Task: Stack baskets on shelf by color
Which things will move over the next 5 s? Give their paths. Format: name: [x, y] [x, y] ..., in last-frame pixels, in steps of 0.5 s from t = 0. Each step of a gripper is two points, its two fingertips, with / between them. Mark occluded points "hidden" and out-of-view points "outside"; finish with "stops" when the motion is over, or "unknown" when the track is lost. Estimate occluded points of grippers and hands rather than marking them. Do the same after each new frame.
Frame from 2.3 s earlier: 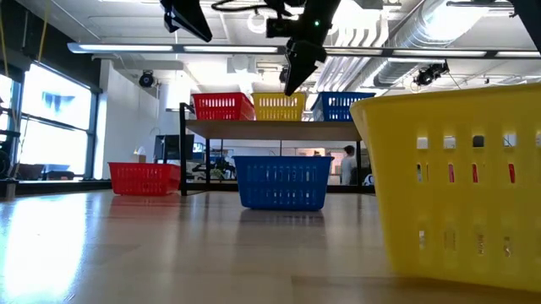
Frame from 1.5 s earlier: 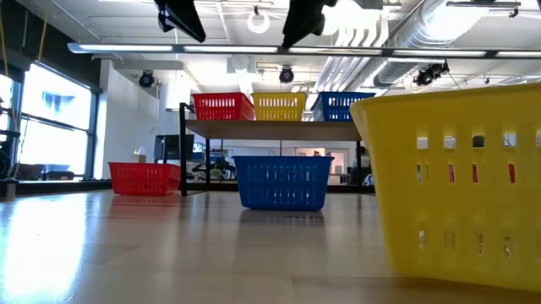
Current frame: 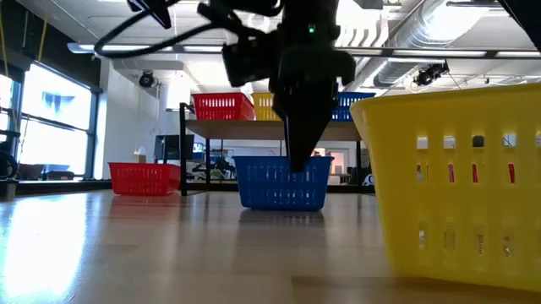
blue plastic basket: [283, 182] [283, 182] [284, 129] [284, 75] [302, 54] [331, 55] [338, 74] [340, 86] [341, 90] [341, 93] [341, 96]
robot's left gripper: [169, 28]/[168, 25] [172, 30]/[171, 28] [174, 37]/[174, 36] [175, 44]/[175, 43] [182, 46]/[182, 44] [186, 47]/[187, 46] stops
robot's right gripper: [294, 174]/[293, 172] [298, 181]/[298, 181] [288, 106]/[288, 106] [285, 51]/[285, 51] [315, 34]/[315, 34] [345, 46]/[345, 46] [351, 71]/[351, 71] [352, 79]/[352, 79] [356, 81]/[356, 81] [354, 81]/[353, 81] [358, 79]/[356, 78]

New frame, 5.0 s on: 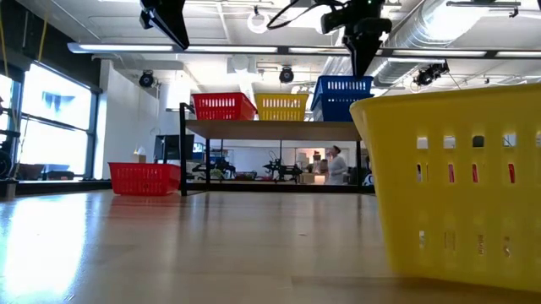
robot's left gripper: [186, 49]/[187, 47] [185, 49]/[188, 46] [185, 49]/[188, 46] [186, 48]/[189, 44] [187, 39]/[189, 31] [184, 27]/[184, 17] stops
robot's right gripper: [358, 79]/[356, 78] [346, 71]/[346, 71] [345, 79]/[346, 79] [342, 64]/[344, 66] [338, 38]/[343, 44] [366, 28]/[373, 35] [416, 29]/[430, 37] [488, 45]/[513, 52] outside outside outside

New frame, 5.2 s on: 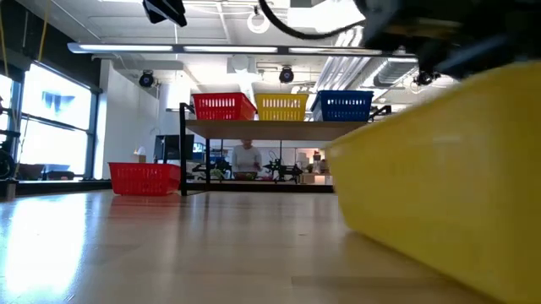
yellow plastic basket: [448, 182] [341, 120] [267, 82] [235, 74] [216, 63] [212, 48] [211, 49] [210, 55] [209, 60] [228, 56] [260, 52]
robot's left gripper: [184, 25]/[182, 15] [180, 15]/[176, 5] outside [179, 8]/[170, 3] [184, 10]/[175, 4] [186, 31]/[177, 29] [188, 42]/[180, 42] [184, 42]/[183, 42] [181, 40]/[181, 40] [196, 46]/[196, 46] [248, 33]/[248, 33]
robot's right gripper: [502, 178]/[503, 179] [345, 92]/[345, 92] [298, 74]/[298, 74] [266, 69]/[266, 69] [256, 62]/[256, 62] [251, 49]/[251, 49] [247, 36]/[247, 36] [246, 36]/[247, 37] [251, 33]/[266, 42] outside/[292, 6] outside

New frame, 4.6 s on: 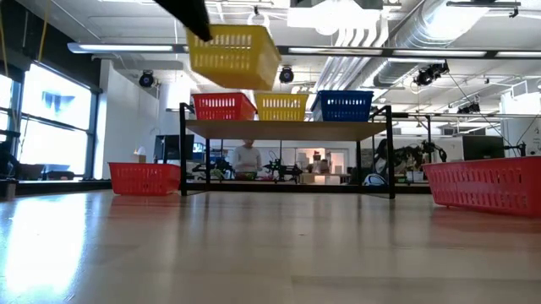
yellow plastic basket: [233, 56] [266, 52] [276, 51] [279, 66] [279, 77] [279, 86] [279, 93] [278, 99] [277, 105] stops
robot's left gripper: [209, 40]/[209, 40] [255, 36]/[255, 36] [268, 41]/[268, 41] [271, 61]/[271, 61] [271, 71]/[271, 71] [269, 81]/[269, 81] [270, 79]/[270, 80] [272, 73]/[273, 75] [240, 50]/[240, 47] [184, 64]/[183, 61] [148, 105]/[144, 106]
robot's right gripper: outside/[295, 2] outside outside/[334, 4] [325, 9]/[336, 14] [327, 11]/[338, 16] stops

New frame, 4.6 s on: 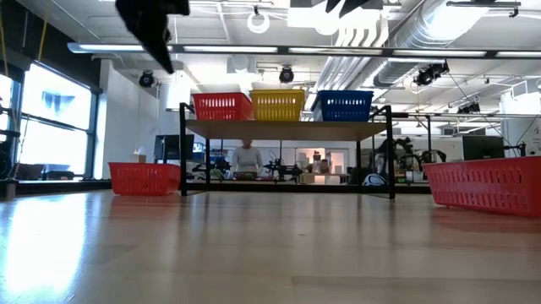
red plastic basket: [145, 178] [145, 178] [145, 178] [145, 178] [145, 178] [142, 177] [124, 155] [152, 103] [180, 52] [203, 31] [217, 56]
robot's left gripper: [173, 72]/[171, 70] [146, 112]/[142, 114] [150, 131]/[146, 135] [147, 155]/[142, 161] [143, 167]/[139, 174] [135, 179]/[135, 179] [123, 157]/[123, 157] [137, 114]/[137, 114] [171, 60]/[171, 60] [214, 12]/[214, 12] [219, 49]/[219, 49]

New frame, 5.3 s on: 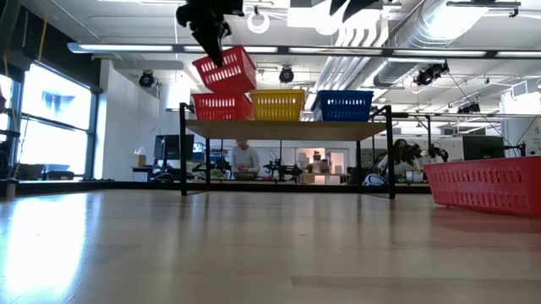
red plastic basket: [226, 71] [223, 82] [222, 89] [223, 91] [224, 100] stops
robot's left gripper: [219, 66]/[219, 66] [217, 77]/[217, 77] [215, 85]/[215, 85] [219, 84]/[219, 84] [224, 84]/[221, 83] [226, 64]/[224, 62] [213, 34]/[210, 25] [198, 26]/[193, 15] [204, 11]/outside [207, 8]/outside [205, 5]/outside
robot's right gripper: [331, 16]/[342, 22] [333, 17]/[343, 22] [333, 18]/[343, 23] [334, 18]/[344, 23] [333, 18]/[343, 24] [336, 14]/[345, 23] [365, 35]/[377, 44] [439, 46]/[457, 55] outside outside outside

